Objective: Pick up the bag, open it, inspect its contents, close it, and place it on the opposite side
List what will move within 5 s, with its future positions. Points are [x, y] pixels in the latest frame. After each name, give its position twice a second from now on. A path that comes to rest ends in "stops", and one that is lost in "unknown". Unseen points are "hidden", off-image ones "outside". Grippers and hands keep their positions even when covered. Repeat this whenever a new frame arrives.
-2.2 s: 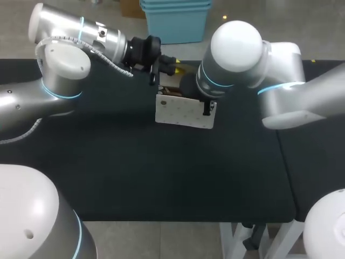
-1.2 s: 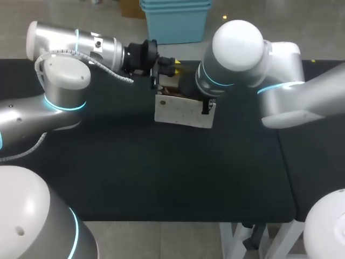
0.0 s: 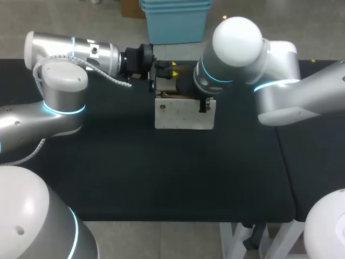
robot's right gripper: [198, 93] [197, 100] [197, 99] [198, 99] [198, 99] [198, 99] [198, 98] [197, 91] [200, 84] [205, 90] [203, 102]

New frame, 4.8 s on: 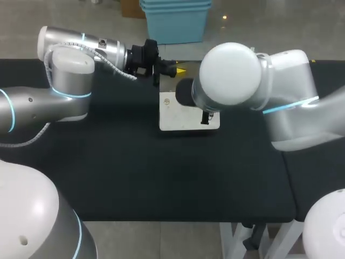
white handbag: [189, 96] [188, 99] [187, 101] [186, 101] [185, 102] [185, 103] [184, 104] [184, 106] [183, 111] [183, 114] [183, 115]
robot's left gripper: [182, 70] [181, 74] [181, 74] [181, 76] [182, 78] [182, 79] [184, 80] [183, 80] [180, 90] [177, 100] [175, 97]
robot's right gripper: [205, 97] [203, 113] [204, 119] [203, 125] [200, 126] [201, 123] stops

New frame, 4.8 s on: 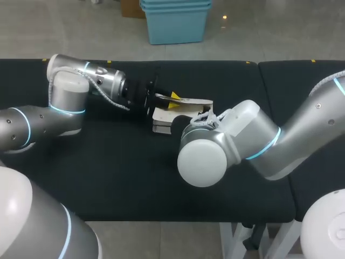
robot's left gripper: [176, 101] [174, 90] [175, 91] [174, 93] [174, 92] [172, 103] [171, 106] [171, 107] [172, 106] [171, 109] [170, 108]

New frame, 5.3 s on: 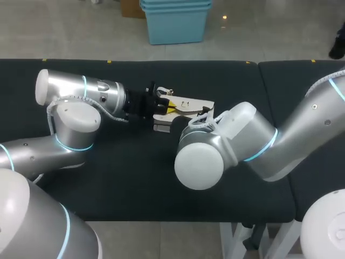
robot's left gripper: [172, 107] [170, 107] [172, 106] [170, 102] [162, 92] [158, 88] [153, 85] [151, 85] [153, 79] [151, 79] [150, 83]
robot's right gripper: [199, 123] [199, 123] [199, 123] [199, 123] [199, 123] [197, 122] [202, 112] [205, 106] [208, 98] [215, 86] [218, 90]

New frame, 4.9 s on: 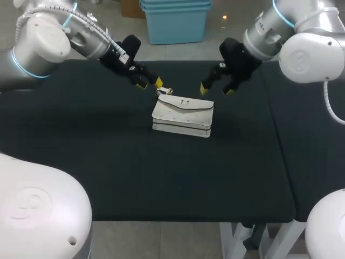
robot's left gripper: [151, 83] [147, 83] [149, 91] [147, 93] [156, 96] [159, 96] [161, 97] [162, 102] [160, 100] stops
robot's right gripper: [216, 90] [222, 92] [225, 94] [219, 99] [214, 101] [215, 106] [209, 105] [207, 110] stops

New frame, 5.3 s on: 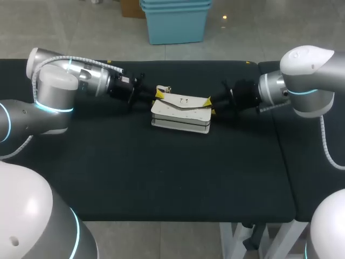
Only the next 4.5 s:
white handbag: [182, 112] [182, 113] [182, 113] [182, 113] [181, 112] [194, 107] [214, 96] [234, 85] [261, 79] [272, 74]
robot's left gripper: [159, 98] [159, 101] [152, 97] [140, 97] [133, 99] [128, 95] [125, 93] [107, 81] [105, 77] [104, 75]
robot's right gripper: [208, 108] [208, 109] [215, 110] [212, 114] [208, 115] [222, 108] [227, 104] [261, 84] [288, 79] [295, 76]

